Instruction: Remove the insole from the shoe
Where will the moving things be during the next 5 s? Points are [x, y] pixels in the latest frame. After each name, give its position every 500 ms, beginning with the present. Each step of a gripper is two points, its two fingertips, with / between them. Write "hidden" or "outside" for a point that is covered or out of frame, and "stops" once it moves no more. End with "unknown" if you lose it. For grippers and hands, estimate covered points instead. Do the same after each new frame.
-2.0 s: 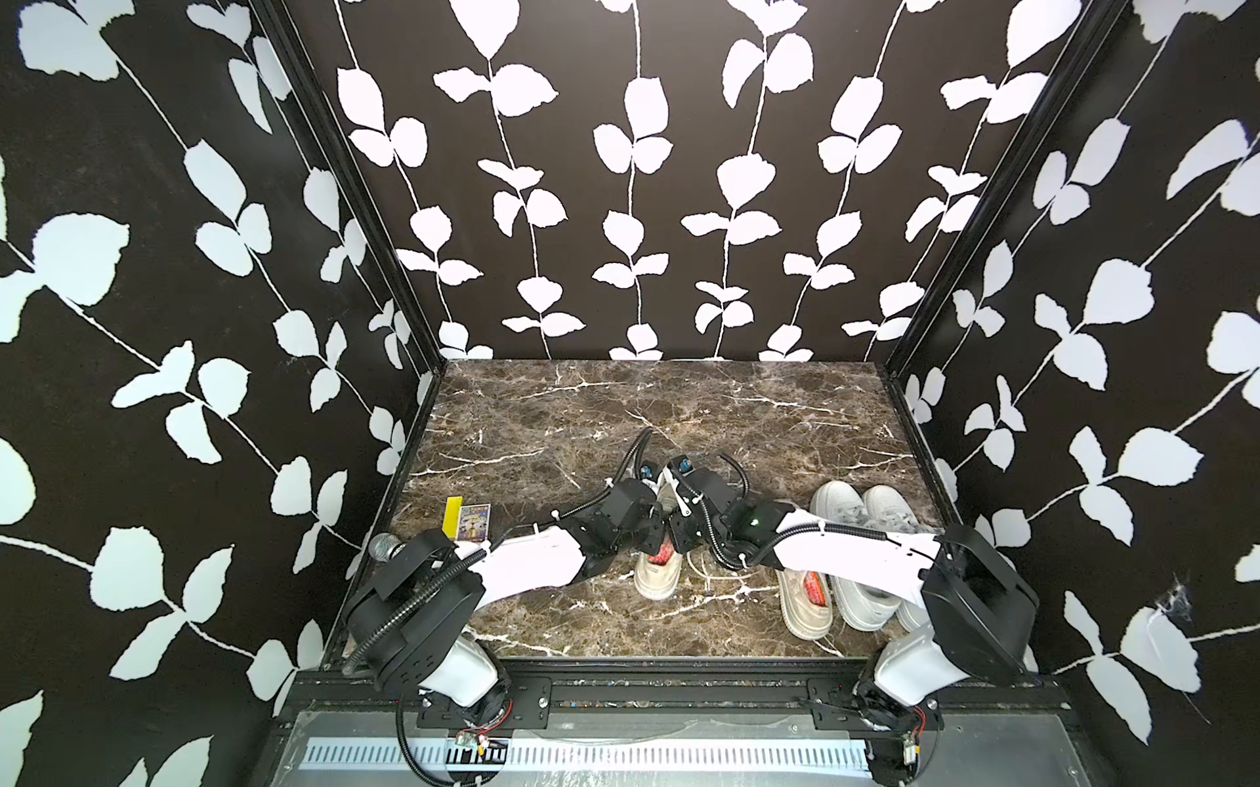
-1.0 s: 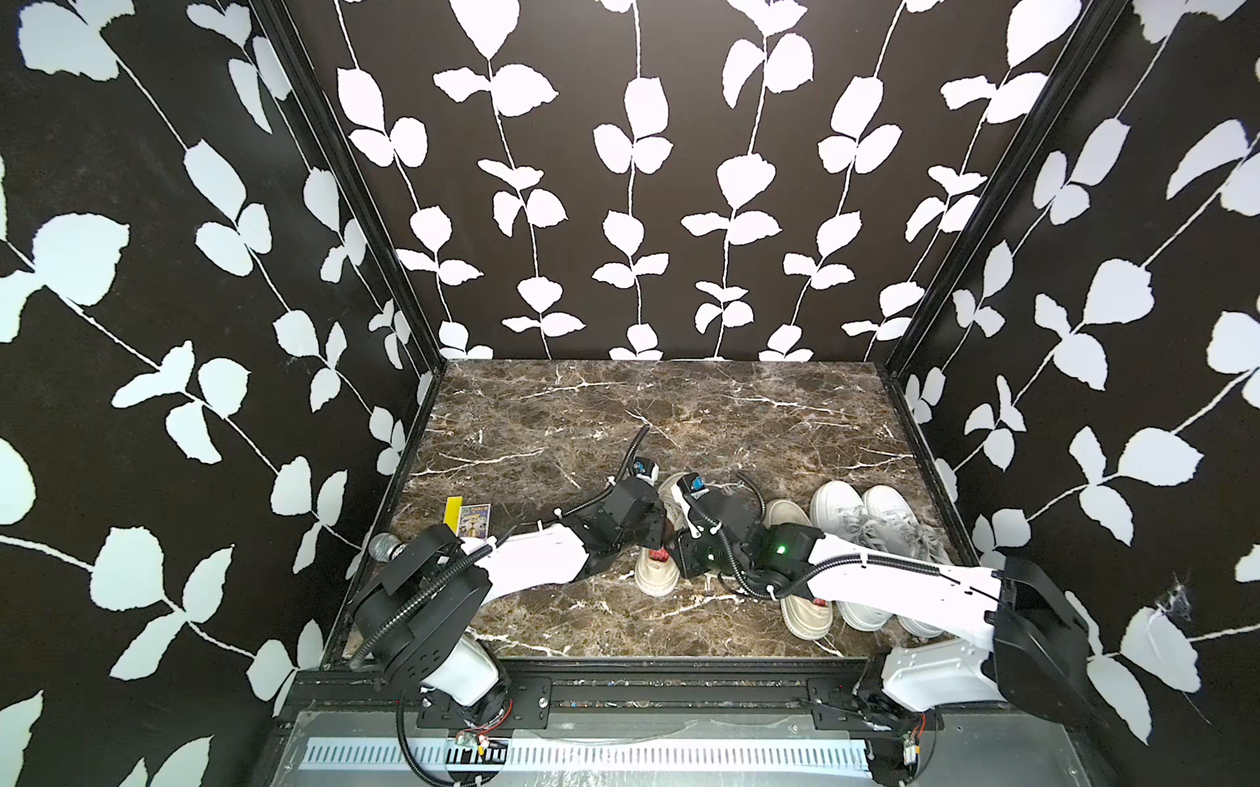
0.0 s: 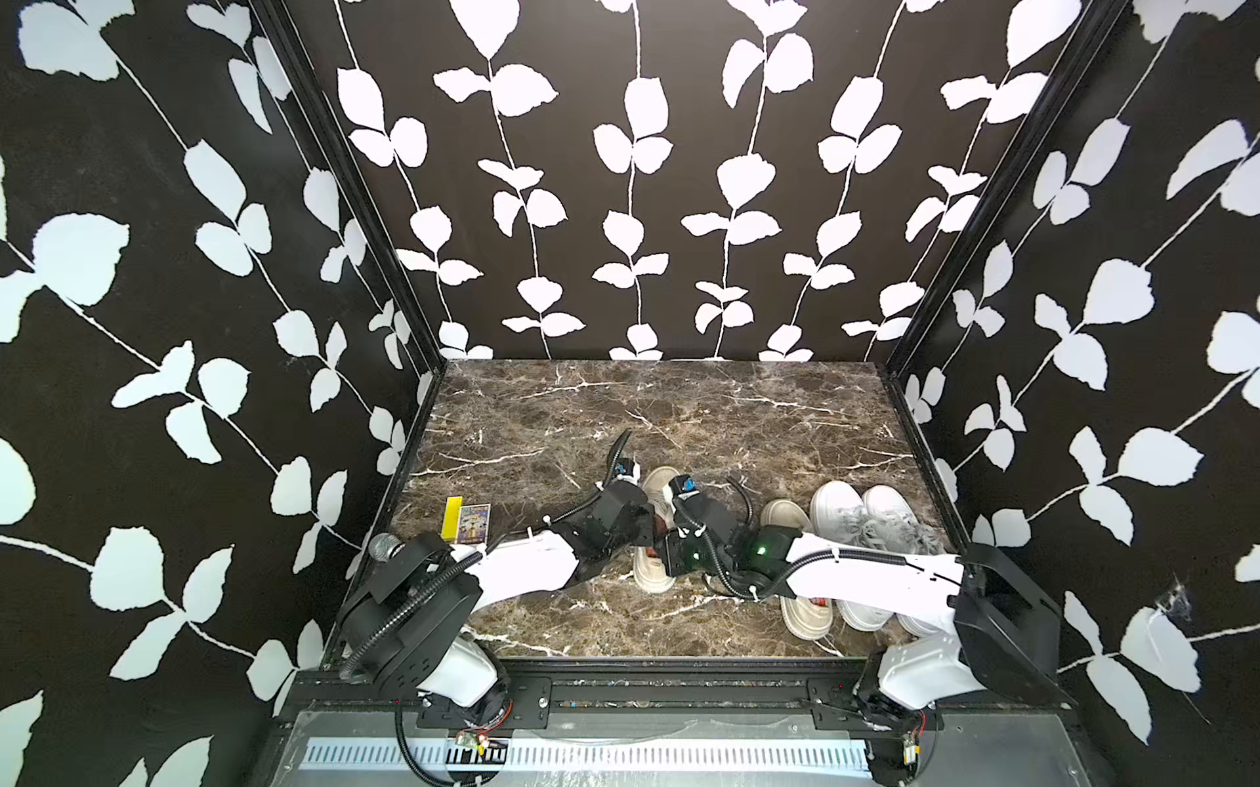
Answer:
beige lace-up shoe: [659, 529] [661, 531] [661, 531] [660, 531] [659, 531] [657, 531] [653, 529] [652, 528] [652, 524] [647, 515] [630, 497]
robot's left gripper: [647, 512]/[649, 512] [647, 514]/[649, 514] [647, 518]/[649, 518] [647, 522]/[648, 522] [643, 522]/[645, 522] [641, 520]/[643, 520] [637, 519]/[639, 519] [632, 517]/[634, 516] [629, 512]/[631, 512] [635, 504]/[637, 504] [615, 487]/[617, 487]

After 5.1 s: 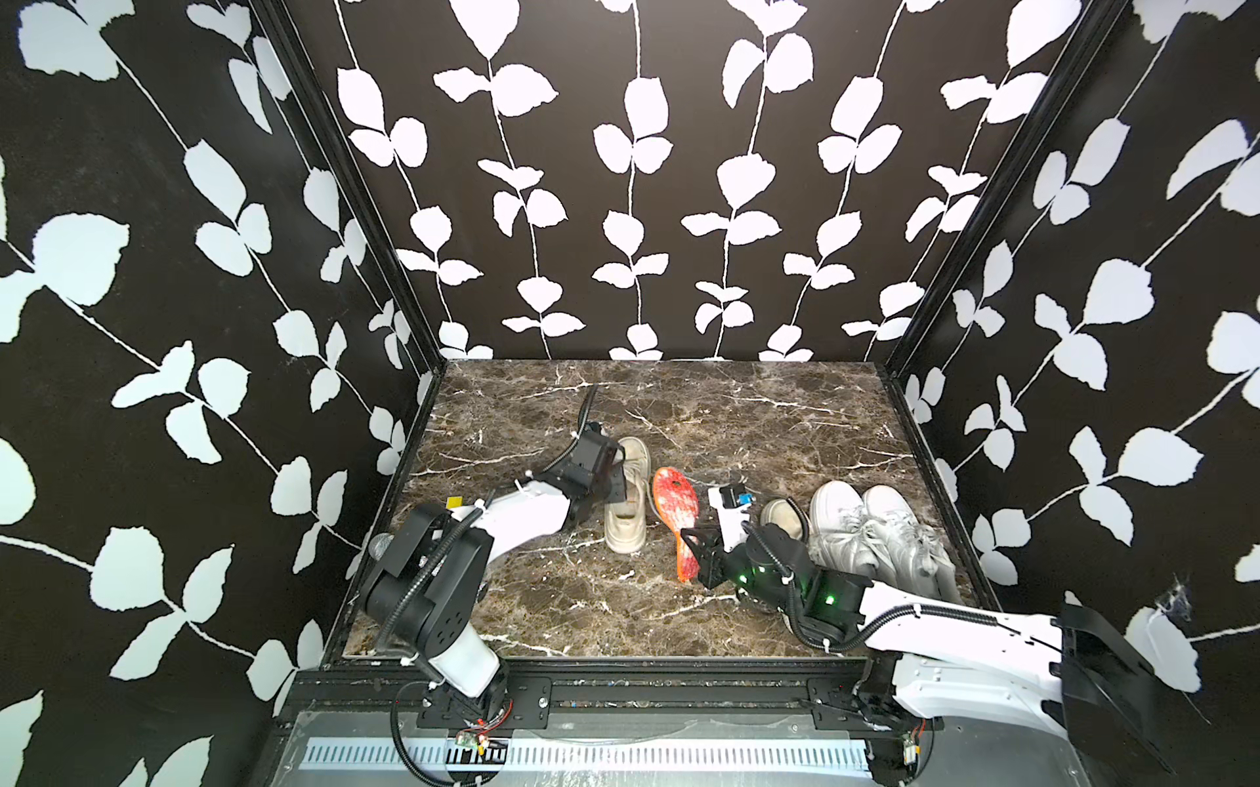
beige lace-up shoe: [626, 494] [602, 443] [596, 412] stops
red-orange insole: [677, 519] [687, 533] [654, 540] [621, 542] [605, 544] stops
beige lace-up shoe: [797, 569] [797, 569] [797, 569] [797, 569] [797, 569] [797, 569] [797, 569] [797, 569] [797, 569] [797, 569] [761, 563]
robot's left gripper: [610, 480]/[612, 480] [583, 428]/[585, 428] [582, 390]/[585, 390] [565, 398]/[589, 394] [544, 432]/[574, 422] [536, 439]/[568, 426] [569, 474]/[603, 467] [604, 492]/[639, 492] [610, 493]/[645, 495] stops
robot's right gripper: [681, 533]/[684, 531] [694, 543]/[697, 542] [650, 540]/[653, 540] [615, 542]/[619, 541] [589, 545]/[609, 542] [606, 538]/[637, 532] [702, 535]/[730, 532] [791, 557]/[818, 562] [790, 571]/[807, 576] [789, 573]/[791, 573] [750, 557]/[751, 557]

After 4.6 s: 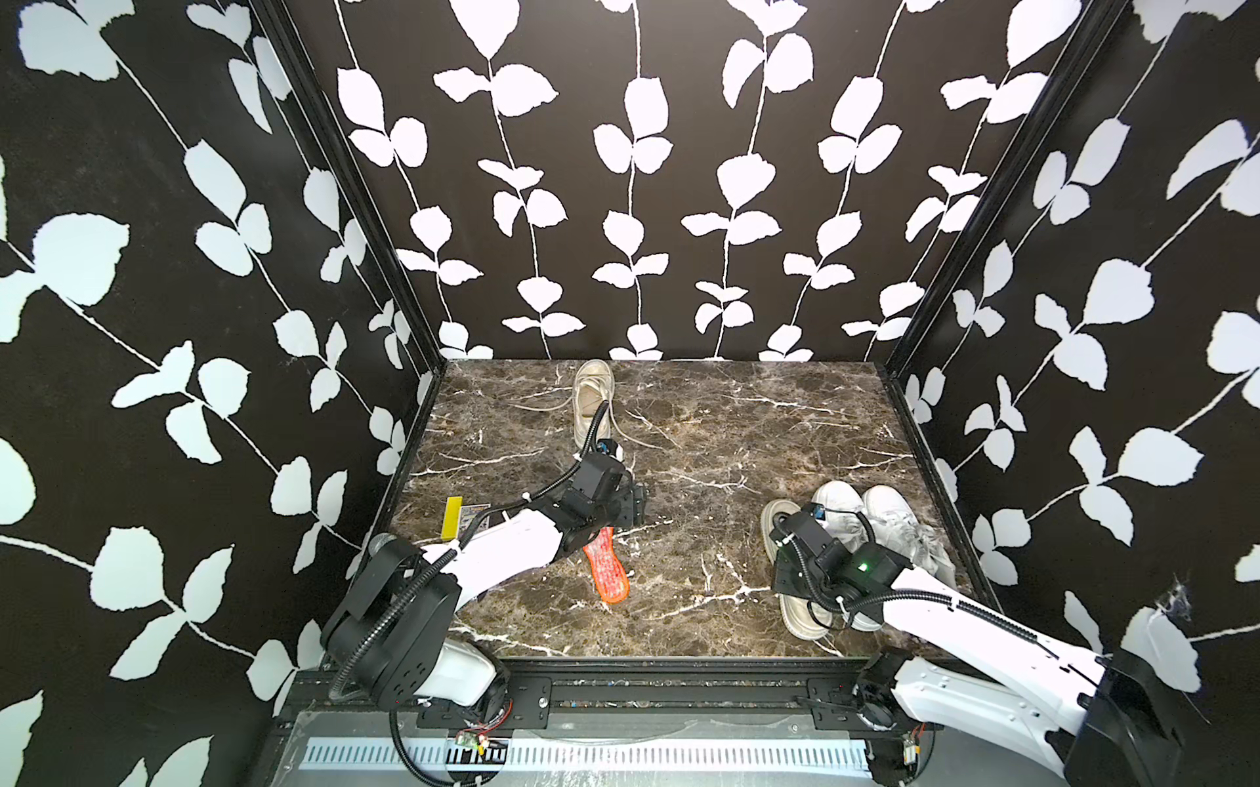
beige lace-up shoe: [797, 569] [752, 562] [717, 553] [699, 549] stops
robot's left gripper: [611, 497]/[645, 499] [615, 498]/[646, 501] [624, 508]/[653, 512] [637, 516]/[664, 523] [656, 531]/[680, 544] [669, 540]/[691, 554] [680, 539]/[699, 549] [684, 540]/[692, 545] [683, 538]/[684, 539] [679, 535]/[680, 535] [661, 526]/[662, 526]
robot's right gripper: [786, 573]/[787, 573] [738, 554]/[739, 554] [685, 542]/[687, 542] [680, 539]/[694, 538] [723, 543]/[738, 541] [723, 549]/[736, 548] [717, 549]/[730, 548] [709, 543]/[721, 542] [718, 542]/[719, 542] [733, 544]/[735, 544] [757, 547]/[759, 547]

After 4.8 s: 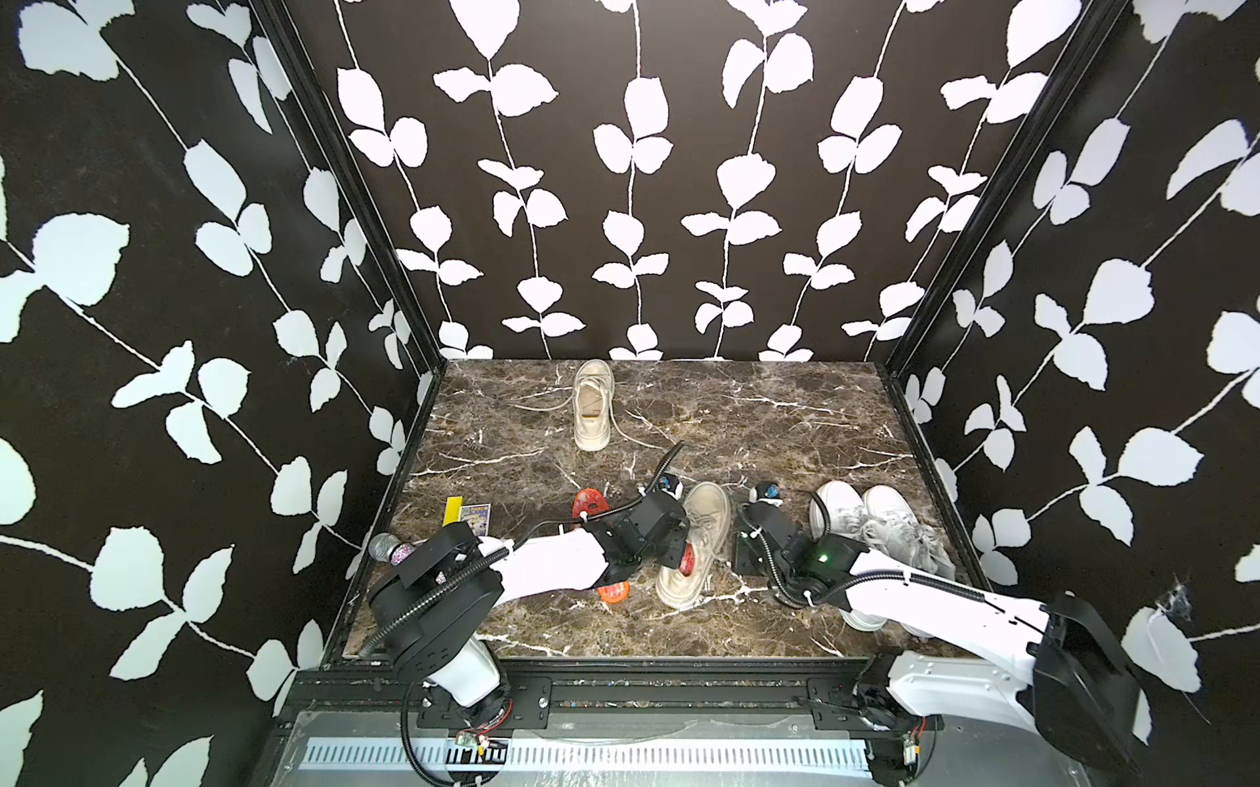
robot's right gripper: [742, 544]/[743, 544] [751, 547]/[752, 547] [708, 538]/[716, 538] [704, 541]/[714, 541] [702, 546]/[710, 546] [717, 541]/[718, 541] [759, 540]/[760, 540] [794, 528]/[796, 528] [760, 479]/[769, 480] [745, 500]/[775, 502] [715, 548]/[735, 544]

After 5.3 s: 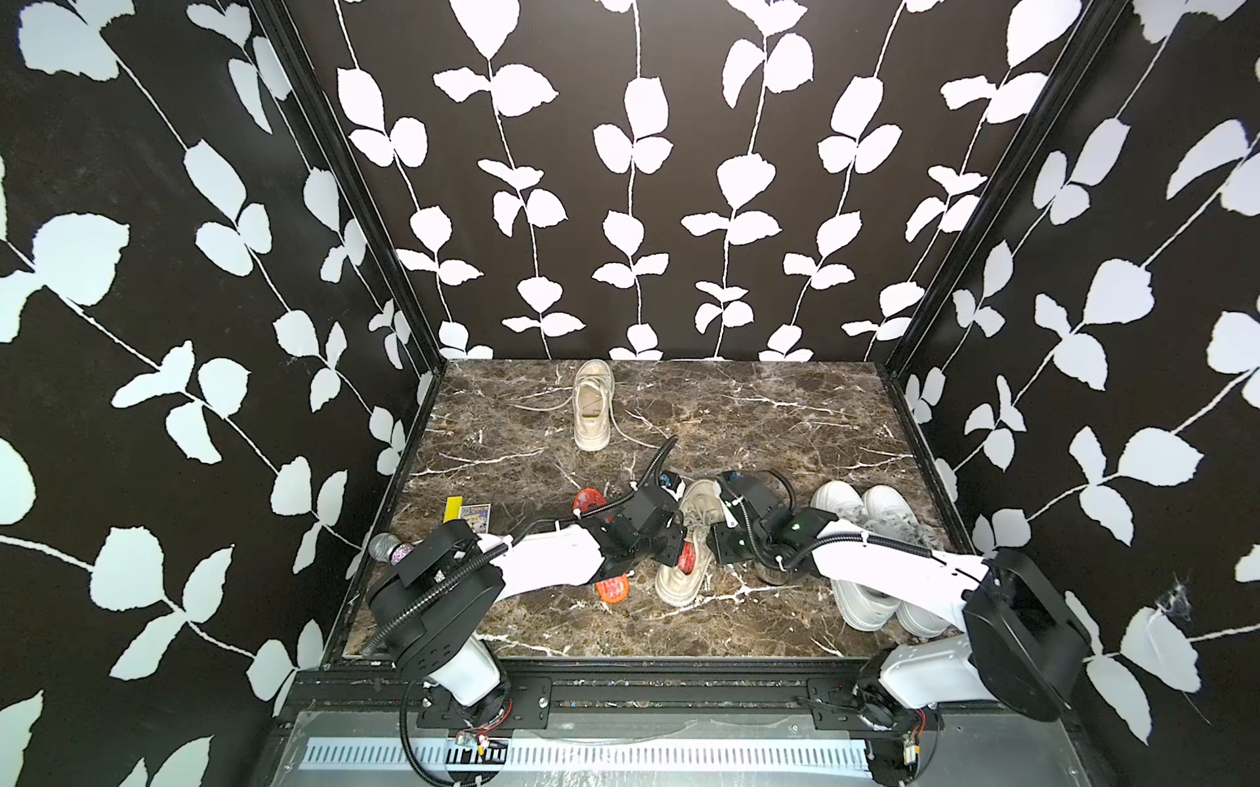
robot's right gripper: [707, 542]/[723, 539] [711, 536]/[712, 536] [746, 539]/[747, 539] [788, 539]/[789, 539] [794, 539]/[796, 540] [769, 512]/[797, 515] [720, 528]/[747, 522] [714, 535]/[738, 529] stops

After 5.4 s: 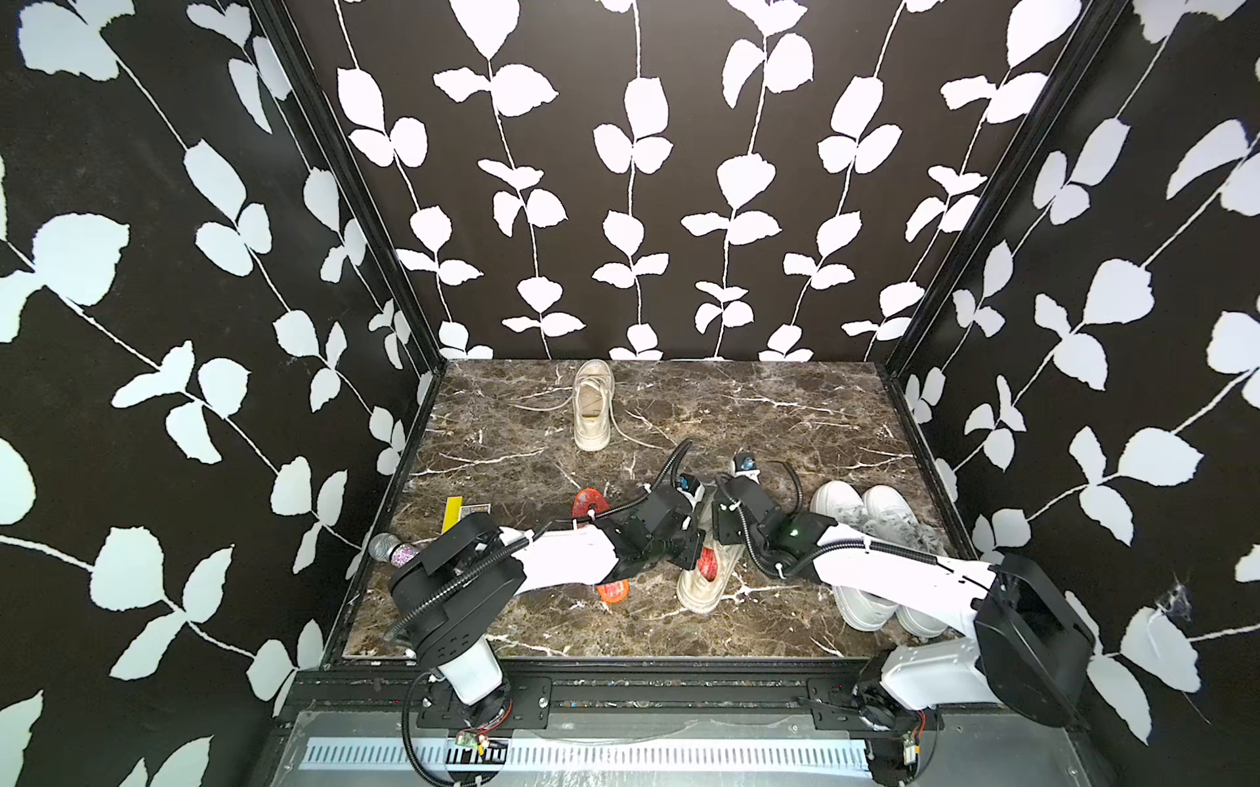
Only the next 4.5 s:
robot's right gripper: [716, 509]/[750, 506] [713, 518]/[746, 513] [722, 541]/[751, 535] [722, 518]/[746, 515] [720, 525]/[748, 521] [714, 525]/[743, 520] [730, 500]/[758, 500] [724, 532]/[753, 528] [724, 535]/[752, 530] [724, 517]/[755, 515]

